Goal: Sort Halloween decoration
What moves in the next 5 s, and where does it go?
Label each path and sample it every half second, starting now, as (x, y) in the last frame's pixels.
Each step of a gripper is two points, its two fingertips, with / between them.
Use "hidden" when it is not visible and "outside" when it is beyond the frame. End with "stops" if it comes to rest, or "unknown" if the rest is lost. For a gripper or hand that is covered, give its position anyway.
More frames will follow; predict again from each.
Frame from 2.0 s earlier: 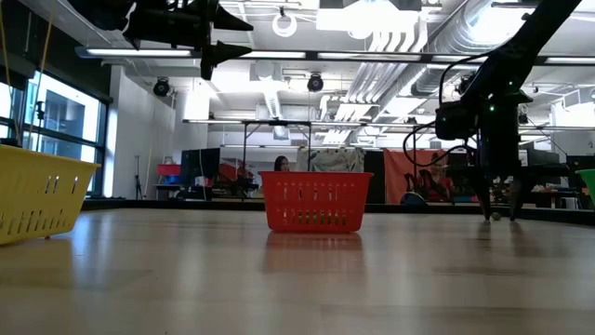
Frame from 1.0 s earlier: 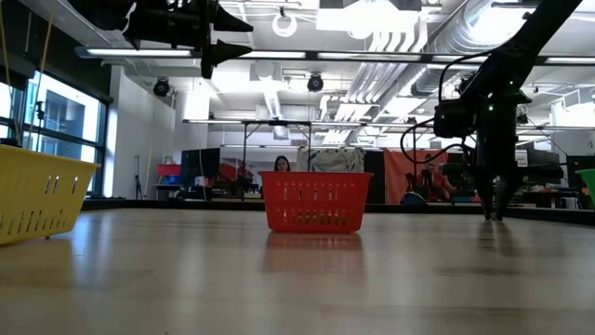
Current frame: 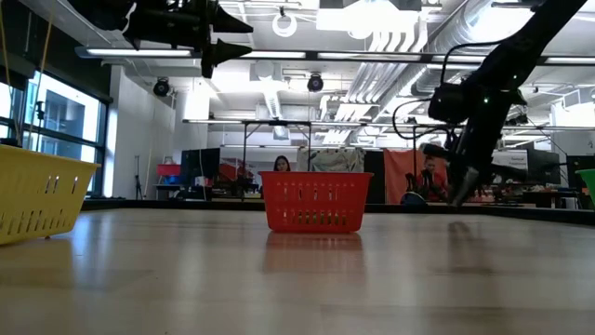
small round grey decoration: (455, 202) (430, 158) (390, 85) (368, 32) hidden hidden hidden hidden hidden hidden hidden
robot's left gripper: (252, 50)/(253, 31) (252, 50)/(253, 32) (252, 51)/(255, 33) (263, 29)/(263, 7) outside outside outside outside outside outside outside
robot's right gripper: (453, 205)/(456, 206) (428, 162)/(431, 164) (378, 82)/(379, 85) (362, 32)/(362, 35) (350, 1)/(350, 6) outside outside outside outside (176, 76)/(177, 82) (369, 102)/(369, 102)

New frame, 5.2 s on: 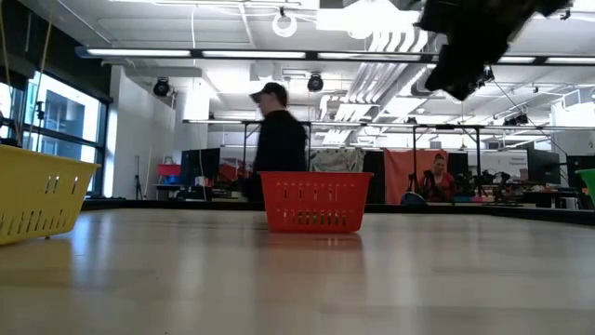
robot's left gripper: outside outside (224, 0)/(224, 0) (193, 23)/(193, 23) (179, 33)/(179, 33) (181, 40)/(181, 40) (181, 40)/(181, 40) (183, 54)/(183, 54) (183, 59)/(183, 59) (182, 65)/(182, 65) (153, 36)/(153, 36)
robot's right gripper: (423, 91)/(423, 92) outside outside (404, 1)/(404, 1) outside (462, 8)/(462, 8) (469, 28)/(469, 28) (459, 55)/(459, 55) (454, 98)/(454, 98) stops

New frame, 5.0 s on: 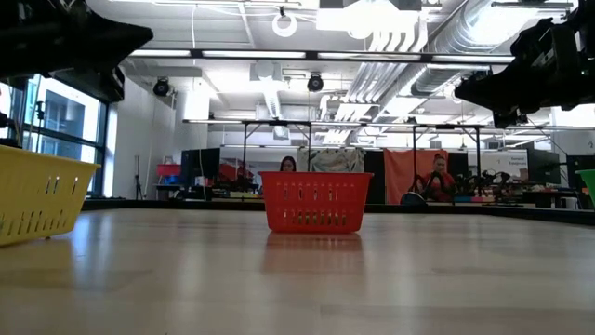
robot's left gripper: (153, 36)/(153, 36) (150, 51)/(150, 51) (147, 74)/(147, 74) stops

